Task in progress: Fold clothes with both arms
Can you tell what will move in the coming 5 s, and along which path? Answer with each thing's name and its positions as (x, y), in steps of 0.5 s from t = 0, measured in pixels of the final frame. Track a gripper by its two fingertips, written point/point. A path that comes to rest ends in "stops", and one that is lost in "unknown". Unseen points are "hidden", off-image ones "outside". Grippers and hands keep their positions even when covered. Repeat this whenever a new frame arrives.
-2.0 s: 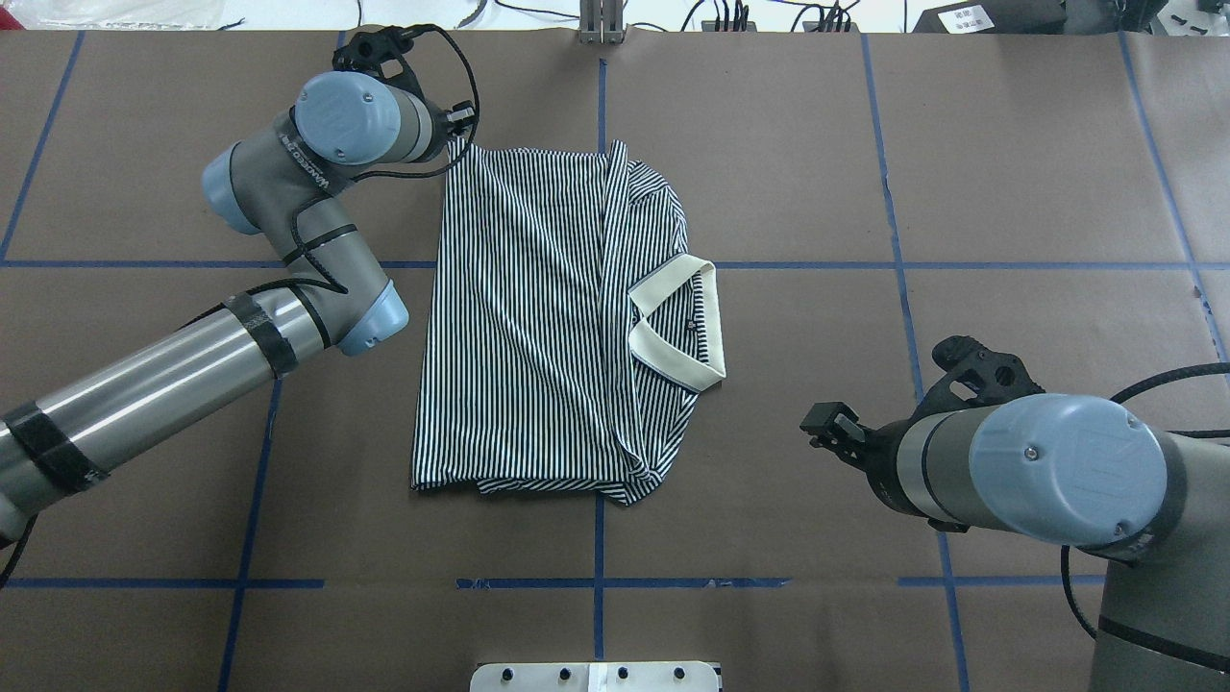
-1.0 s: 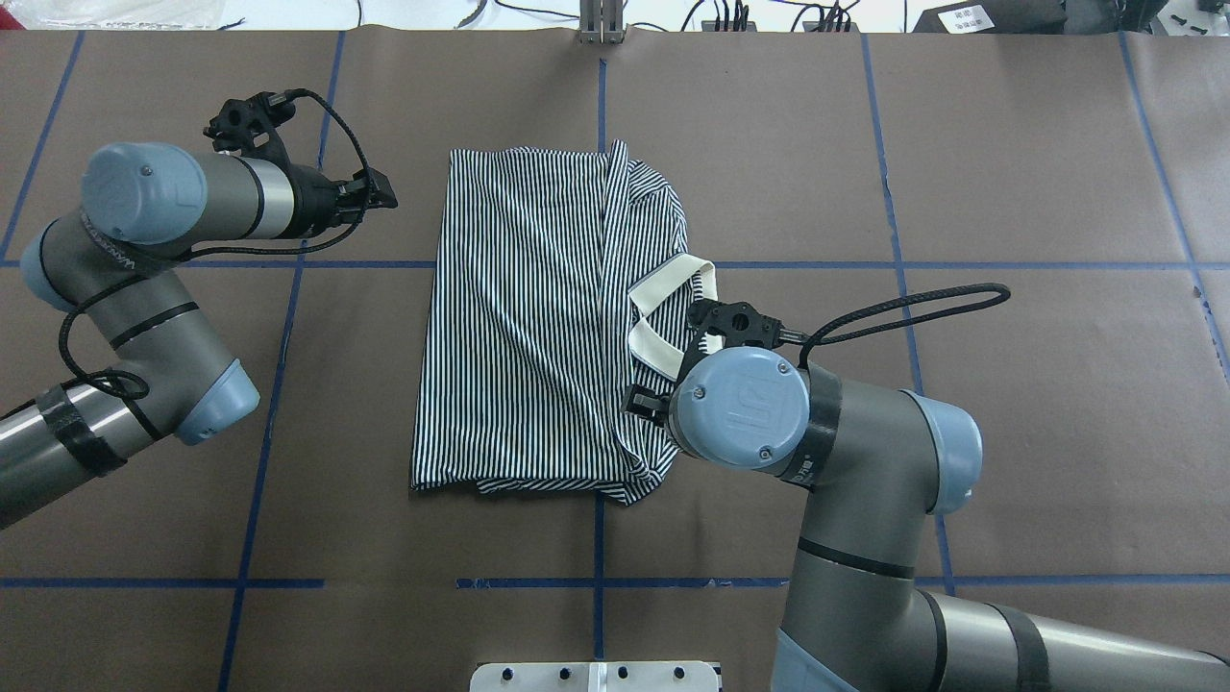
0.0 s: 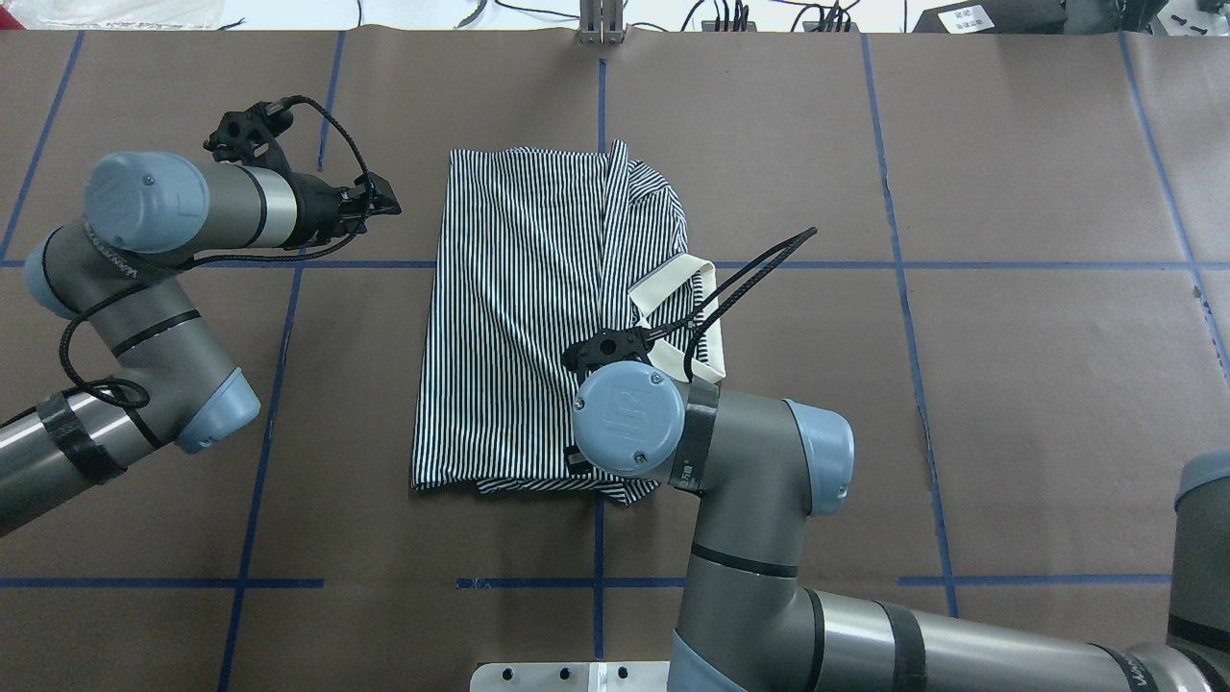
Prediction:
robot's right gripper: (612, 459)/(663, 444) (615, 465)/(670, 446) (635, 466)/(689, 446) (727, 467)/(781, 444) (689, 439)/(745, 416) (619, 400)/(671, 381) (609, 388)/(637, 377) (625, 384)/(625, 384) (636, 371)/(636, 371) (680, 389)/(682, 388) (669, 391)/(706, 379)

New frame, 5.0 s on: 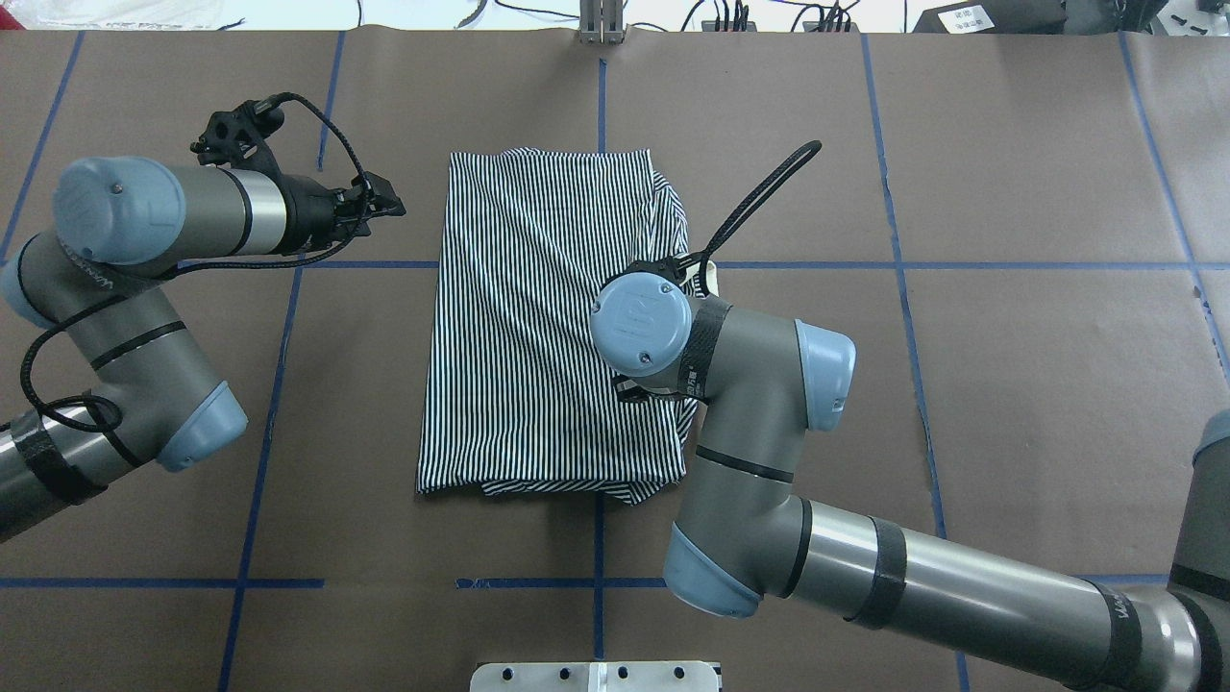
robot's left gripper: (370, 226)/(403, 207) (369, 228)/(401, 208) (368, 228)/(401, 208) (369, 227)/(401, 208) (369, 227)/(401, 208) (369, 227)/(401, 208) (366, 228)/(399, 209) (361, 231)/(393, 211) (353, 237)/(386, 217) (369, 277)/(400, 252) (410, 419)/(444, 391)
robot's right gripper: (669, 391)/(706, 379) (648, 401)/(697, 407) (640, 442)/(681, 466) (636, 441)/(679, 473) (639, 442)/(683, 476) (638, 444)/(682, 477) (639, 450)/(678, 480) (645, 468)/(659, 478) (646, 470)/(651, 474) (657, 474)/(661, 477) (666, 477)/(671, 480)

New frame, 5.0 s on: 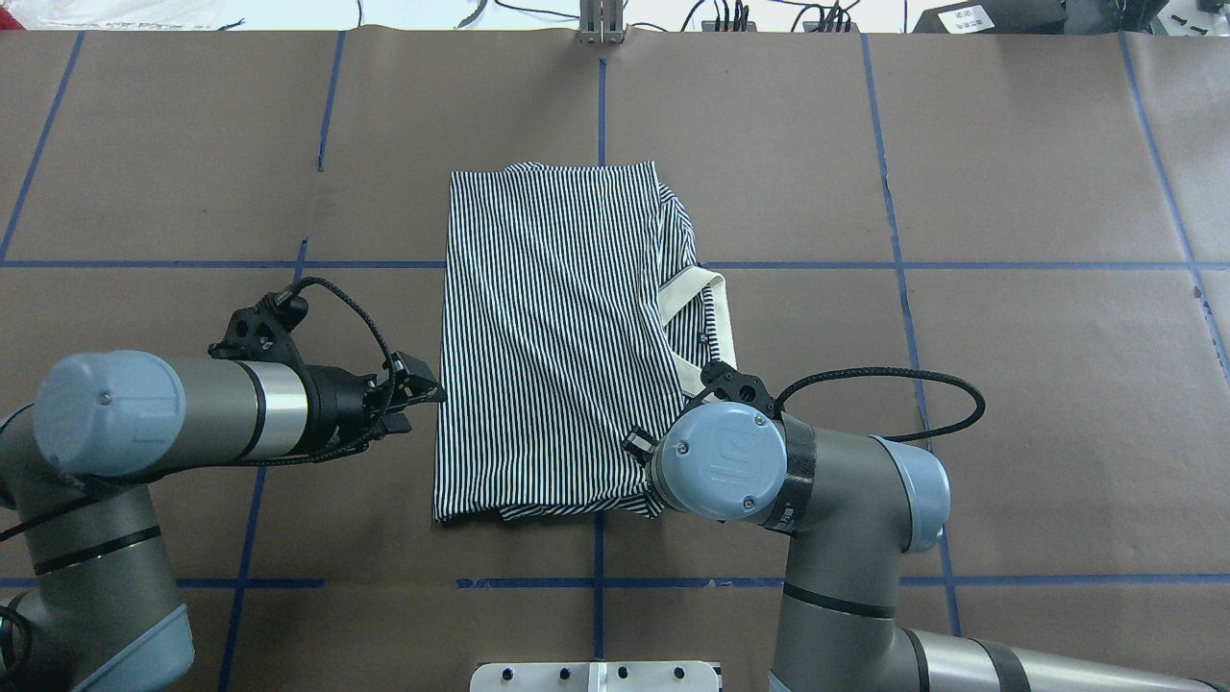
striped shirt with white collar: (571, 344) (572, 344) (573, 344) (573, 344) (573, 344) (573, 344) (584, 362) (610, 404) (621, 410) (621, 359) (619, 350)
robot's left gripper: (411, 422)/(445, 394) (426, 496)/(461, 471) (426, 526)/(461, 504) (428, 527)/(459, 508) (429, 527)/(458, 510) (442, 521)/(456, 512) (453, 511)/(454, 510) (465, 539)/(466, 538) (476, 532)/(477, 531) (491, 403)/(492, 402) (491, 342)/(493, 341)
robot's right gripper: (666, 477)/(671, 480) (669, 478)/(673, 482) (669, 479)/(673, 482) (668, 478)/(673, 482) (668, 478)/(673, 481) (669, 477)/(674, 481) (676, 479)/(681, 483) (728, 538)/(733, 542) (743, 490)/(748, 494) (718, 356)/(723, 361) (694, 290)/(698, 294)

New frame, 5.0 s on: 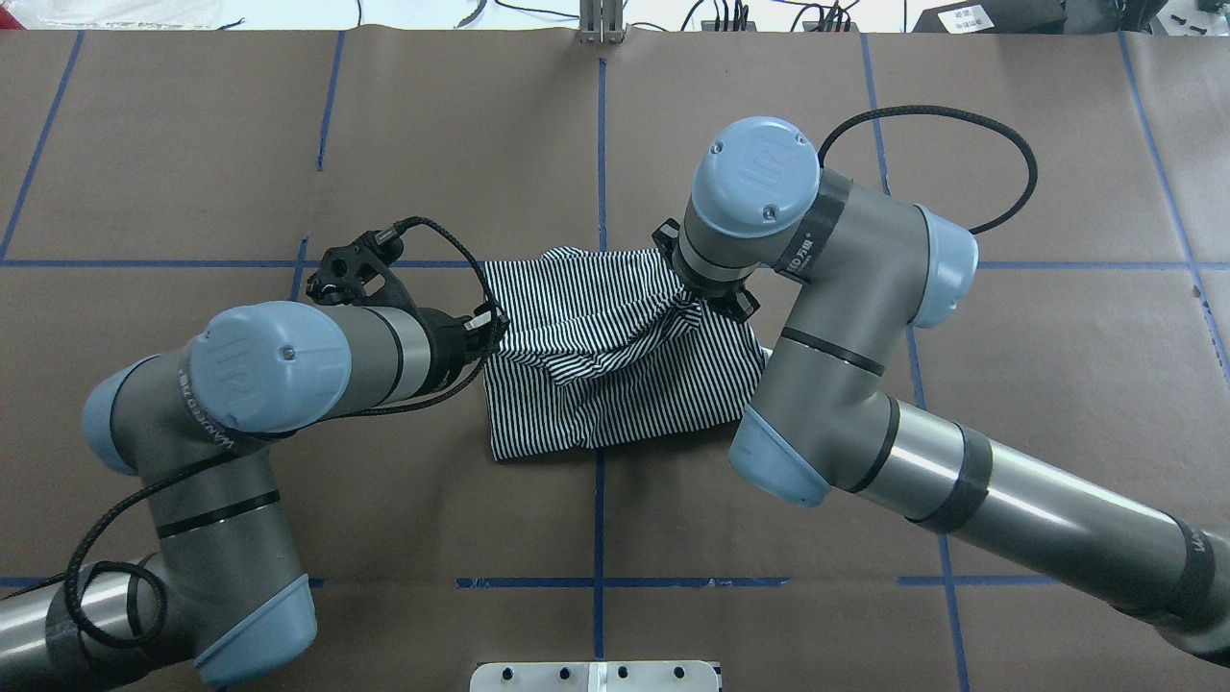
robot's left gripper: (492, 339)/(493, 338) (459, 228)/(475, 220) (449, 201)/(478, 187) (527, 272)/(528, 272) (567, 320)/(568, 320) (555, 288)/(556, 288) (519, 176)/(519, 176) (478, 181)/(479, 181) (400, 229)/(401, 229) (327, 252)/(328, 252) (301, 264)/(302, 264)
robot's right gripper: (693, 289)/(697, 293) (670, 208)/(702, 232) (688, 168)/(744, 207) (706, 172)/(765, 210) (706, 174)/(765, 211) (704, 177)/(764, 215) (695, 188)/(755, 225) (661, 232)/(722, 269) (656, 280)/(719, 315) (631, 308)/(691, 340) (624, 325)/(640, 332)

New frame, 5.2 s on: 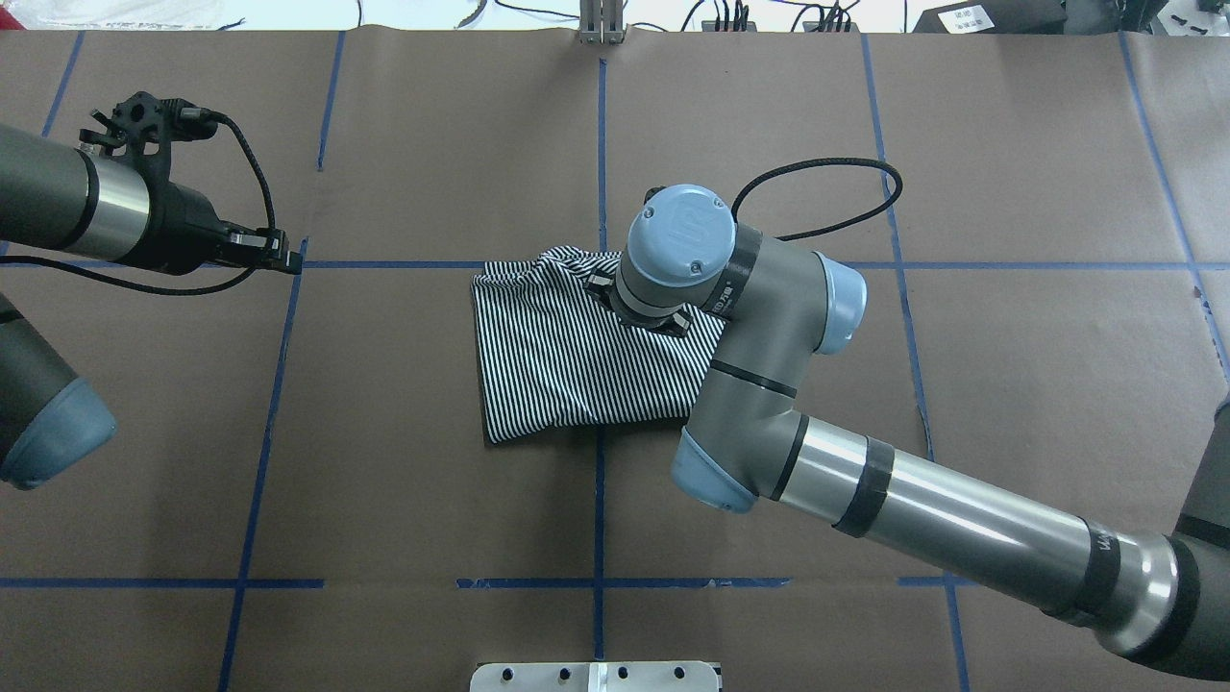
robot's left gripper: (300, 265)/(301, 265) (300, 265)/(300, 265) (295, 266)/(296, 266) (270, 262)/(271, 262) (158, 229)/(159, 229) outside/(5, 213) outside outside outside outside outside
robot's right gripper: (627, 319)/(632, 322) (651, 280)/(651, 280) (686, 206)/(686, 206) (795, 161)/(795, 161) (991, 187)/(992, 188) (1155, 243)/(1198, 245) outside outside outside outside outside

